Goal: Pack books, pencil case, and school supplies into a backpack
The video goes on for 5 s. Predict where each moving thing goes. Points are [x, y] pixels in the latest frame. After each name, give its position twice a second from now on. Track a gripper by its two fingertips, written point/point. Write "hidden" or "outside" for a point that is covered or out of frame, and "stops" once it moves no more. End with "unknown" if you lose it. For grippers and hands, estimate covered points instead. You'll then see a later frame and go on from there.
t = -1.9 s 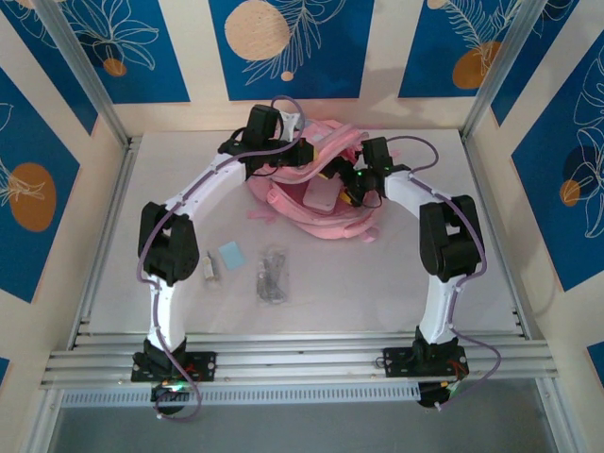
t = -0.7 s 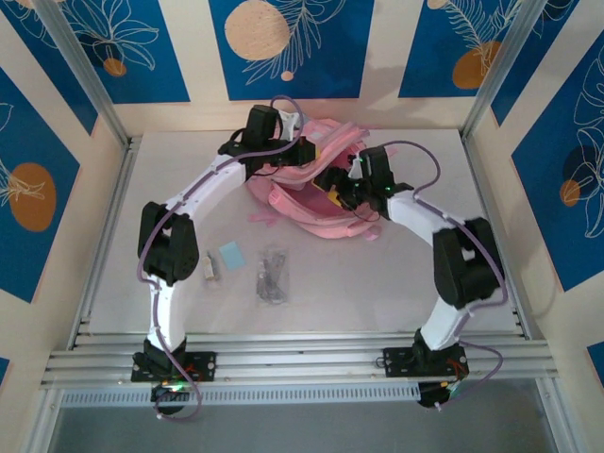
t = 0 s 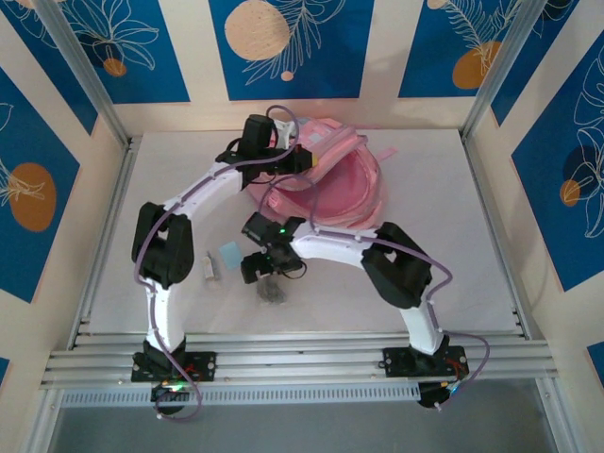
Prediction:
pink backpack: [317, 176] [317, 175] [316, 175] [315, 175] [310, 175] [305, 175] [301, 176] stops
clear plastic bag of dark supplies: [272, 276] [275, 274] [284, 273] [297, 266] [303, 238] [308, 209] [312, 186] hidden hidden hidden hidden
robot's left gripper: [314, 158]/[315, 158] [311, 158]/[311, 158] [309, 158]/[309, 158] [308, 159]/[308, 159] [308, 158]/[308, 158] [308, 155]/[308, 155] [308, 155]/[308, 155] [293, 162]/[307, 158] [236, 194]/[253, 185] [232, 191]/[245, 180] [237, 190]/[248, 178]
robot's right gripper: [256, 266]/[287, 258] [265, 265]/[287, 257] [279, 265]/[289, 262] [299, 249]/[310, 247] [349, 182]/[358, 186] [322, 151]/[333, 161] [329, 163]/[347, 179] [338, 188]/[363, 197] [281, 211]/[303, 217] [263, 208]/[272, 213] [268, 198]/[268, 198]

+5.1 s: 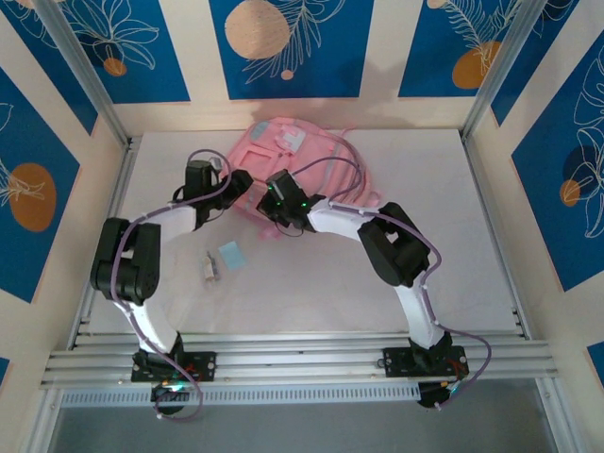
pink backpack: [297, 173] [299, 172] [298, 173] [310, 176] [320, 179] [319, 179] [319, 179] [318, 177] [315, 173] [312, 174] [310, 174]
robot's left gripper: [239, 188]/[250, 176] [245, 176]/[246, 176] [247, 176]/[247, 176] [263, 182]/[263, 181] [269, 188]/[269, 188] [268, 189]/[268, 189] [267, 182]/[267, 182] [266, 178]/[267, 177] [258, 168]/[267, 161] [280, 203]/[293, 190] [301, 203]/[304, 201]
robot's right gripper: [271, 199]/[271, 199] [295, 223]/[295, 223] [342, 225]/[343, 225] [295, 203]/[310, 208] [292, 206]/[305, 213] [306, 213]/[307, 213] [333, 222]/[333, 222] [354, 226]/[354, 226] [341, 224]/[341, 224] [330, 227]/[330, 227] [332, 228]/[333, 228]

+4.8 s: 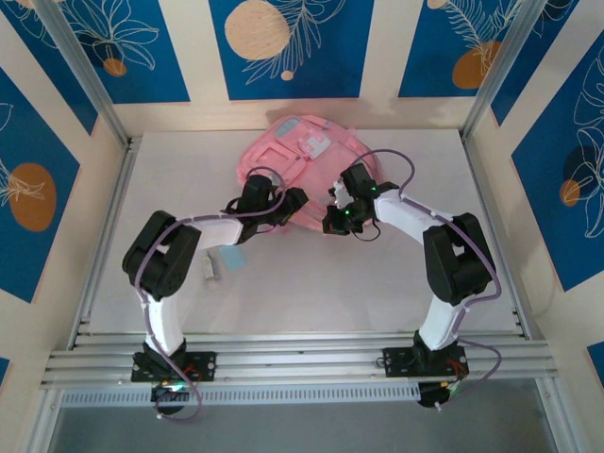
pink backpack: [311, 174] [310, 174] [301, 177] [293, 179] [292, 176] [292, 178] [292, 178] [291, 177] stops
robot's left gripper: [299, 205]/[308, 195] [302, 203]/[302, 202] [298, 207]/[299, 207] [272, 204]/[272, 204] [268, 198]/[268, 198] [269, 199]/[269, 199] [270, 198]/[270, 198] [270, 199]/[270, 199] [267, 195]/[267, 195] stops
robot's right gripper: [331, 228]/[331, 228] [346, 227]/[346, 227] [363, 220]/[364, 220] [366, 232]/[366, 232] [346, 225]/[351, 225] [304, 216]/[321, 214] [310, 221]/[327, 217] [316, 222]/[323, 221] [339, 222]/[339, 222] [350, 221]/[355, 221] [307, 217]/[321, 217]

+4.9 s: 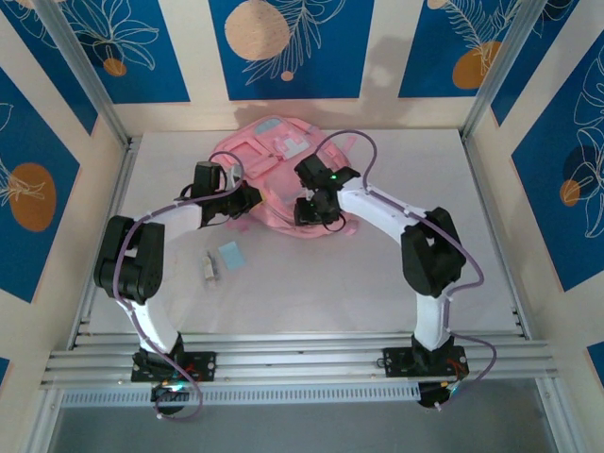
pink backpack: [286, 176] [286, 176] [289, 177] [300, 179] [309, 184] [308, 183] [308, 182] [308, 182] [305, 179] [297, 179] [300, 183]
robot's left gripper: [263, 195]/[263, 195] [263, 196]/[263, 195] [264, 197]/[264, 197] [269, 185]/[271, 183] [244, 216]/[262, 199] [271, 217]/[280, 203] [283, 210]/[283, 209] [278, 206]/[279, 205] [273, 205]/[273, 205] [272, 207]/[272, 207] [263, 216]/[269, 213]
robot's right gripper: [308, 214]/[322, 214] [316, 218]/[321, 217] [326, 219]/[327, 219] [318, 224]/[319, 224] [299, 222]/[299, 222] [289, 221]/[290, 221] [309, 223]/[309, 223] [363, 214]/[364, 214] [368, 182]/[369, 182] [355, 160]/[362, 156] [335, 159]/[354, 155]

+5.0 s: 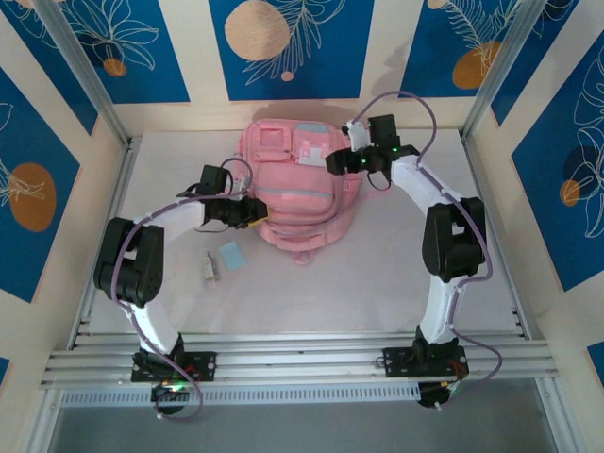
pink backpack: [300, 183] [303, 182] [306, 180] [304, 180] [303, 179] [316, 182] [327, 185] stops
robot's left gripper: [263, 216]/[269, 213] [264, 213]/[269, 210] [261, 207]/[266, 204] [247, 201]/[261, 196] [245, 207]/[262, 202] [260, 204]/[272, 199] [268, 180]/[282, 176] [294, 213]/[308, 214] [297, 226]/[309, 227] [307, 223]/[307, 223] [284, 211]/[284, 211]
robot's right gripper: [336, 158]/[355, 154] [319, 185]/[335, 187] [304, 217]/[321, 216] [333, 193]/[351, 195] [329, 190]/[339, 193] [333, 190]/[334, 190] [327, 197]/[328, 197] [321, 197]/[321, 198] [320, 200]/[321, 200] [323, 200]/[324, 201] [334, 205]/[334, 205]

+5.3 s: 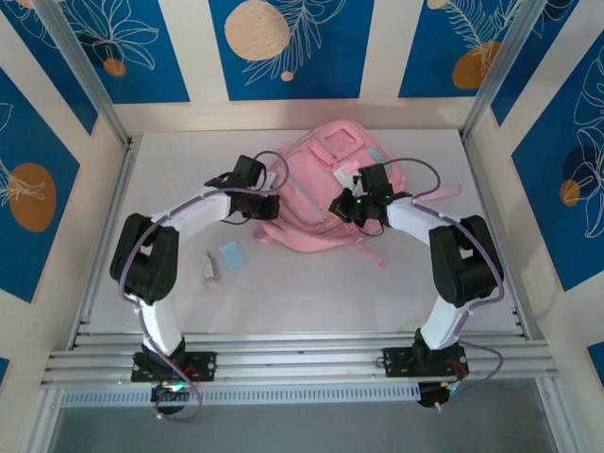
pink backpack: [331, 187] [329, 184] [327, 182] [325, 179] [324, 177] [327, 181] [328, 182] [326, 182] [324, 185] [312, 180] [303, 176]
robot's left gripper: [277, 210]/[277, 210] [304, 215]/[313, 218] [304, 217]/[319, 221] [300, 206]/[312, 211] [309, 206]/[310, 206] [292, 207]/[292, 207] [287, 208]/[288, 208] [292, 200]/[293, 201] [298, 176]/[301, 176] [277, 177]/[291, 177] [276, 219]/[289, 215]
robot's right gripper: [337, 206]/[337, 206] [330, 199]/[331, 199] [327, 195]/[327, 195] [324, 189]/[324, 189] [323, 188]/[323, 189] [328, 195]/[328, 195] [338, 197]/[338, 198] [328, 198]/[328, 199] [317, 198]/[317, 198] [301, 193]/[301, 193] [296, 185]/[296, 185]

